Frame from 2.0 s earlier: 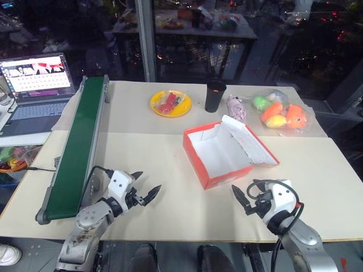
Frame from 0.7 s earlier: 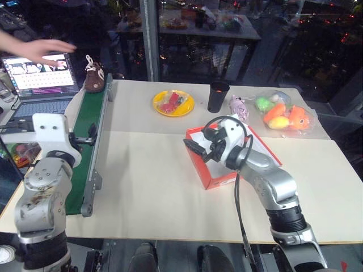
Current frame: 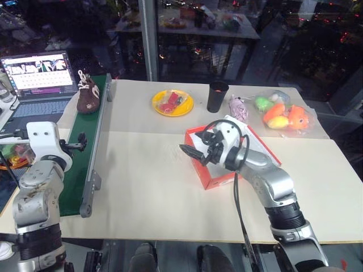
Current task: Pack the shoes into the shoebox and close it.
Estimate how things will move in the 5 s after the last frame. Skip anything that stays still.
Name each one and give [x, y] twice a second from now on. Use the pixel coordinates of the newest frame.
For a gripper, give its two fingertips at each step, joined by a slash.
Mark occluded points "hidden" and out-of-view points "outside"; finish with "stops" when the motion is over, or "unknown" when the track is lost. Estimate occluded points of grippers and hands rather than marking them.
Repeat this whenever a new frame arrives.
brown shoe with pink laces: [88, 96] [83, 113] [78, 130] [84, 128] [179, 88] [208, 93] [215, 94] [226, 95] [227, 138] [227, 147] [227, 148]
left gripper: [50, 131]/[83, 133] [54, 129]/[86, 131] [66, 125]/[85, 127] [75, 120]/[90, 122] [172, 86]/[180, 91] [199, 89]/[209, 94] [206, 89]/[216, 95] [171, 74]/[193, 78] [162, 97]/[183, 105] [160, 103]/[181, 112] [159, 103]/[181, 113]
right gripper: [179, 145]/[195, 133] [189, 141]/[206, 129] [192, 141]/[209, 129] [196, 142]/[213, 130] [212, 91]/[210, 102] [214, 82]/[217, 96] [220, 84]/[223, 94] [234, 86]/[235, 94] [228, 131]/[232, 129] [225, 140]/[229, 134] [222, 140]/[224, 132]

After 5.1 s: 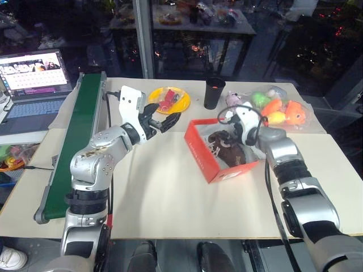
brown shoe with pink laces: hidden hidden hidden [93, 82] [89, 96] [85, 111] [82, 128] [105, 111] [197, 84] [213, 99] [224, 114]
left gripper: [159, 104]/[181, 113] [129, 116]/[154, 122] [80, 131]/[111, 134] [59, 134]/[91, 137] [59, 134]/[90, 135] [59, 133]/[90, 134] [66, 130]/[88, 132] [95, 112]/[110, 115] [185, 91]/[195, 95] [179, 96]/[192, 101] [164, 101]/[182, 107]
right gripper: [222, 141]/[223, 131] [201, 124]/[216, 111] [189, 148]/[204, 135] [180, 150]/[194, 138] [178, 148]/[192, 136] [175, 146]/[190, 133] [180, 147]/[195, 134] [179, 138]/[194, 127] [204, 78]/[209, 95] [216, 93]/[221, 103] [228, 110]/[234, 112]

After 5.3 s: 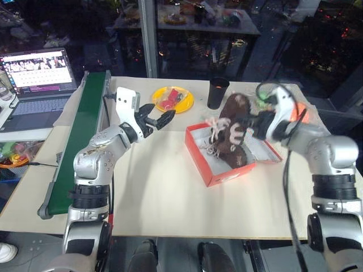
brown shoe with pink laces: [231, 124] [223, 142] [216, 154] [212, 155] [215, 153] [219, 154] [217, 154] [215, 153] [214, 153] hidden hidden
red shoebox with hinged lid: [226, 151] [227, 151] [227, 152] [225, 151] [228, 149] [233, 149] [231, 149] [232, 146] [232, 138] [219, 149] [220, 150]
left gripper: [155, 104]/[175, 110] [155, 114]/[175, 123] [154, 125]/[173, 137] [161, 139]/[176, 156] [169, 146]/[181, 166] [172, 138]/[182, 158] [171, 133]/[182, 152] [172, 128]/[183, 148] [171, 126]/[183, 146] [170, 125]/[182, 144] [168, 133]/[181, 151]
right gripper: [235, 120]/[242, 117] [224, 136]/[229, 131] [213, 147]/[217, 140] [205, 150]/[213, 138] [218, 131]/[235, 122] [275, 146]/[294, 140] [263, 163]/[278, 153] [258, 160]/[272, 150] [263, 145]/[275, 138] [254, 137]/[264, 139] [225, 158]/[237, 154]

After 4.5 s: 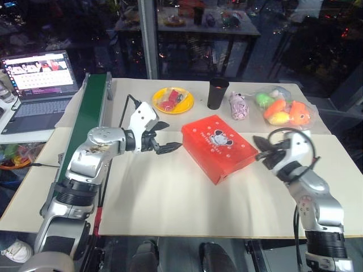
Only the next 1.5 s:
left gripper: [170, 125]/[182, 144] [168, 133]/[181, 151] [167, 136]/[183, 153] [157, 155]/[175, 168]
right gripper: [254, 137]/[264, 139] [225, 158]/[237, 154] [259, 158]/[282, 153] [259, 175]/[283, 175]

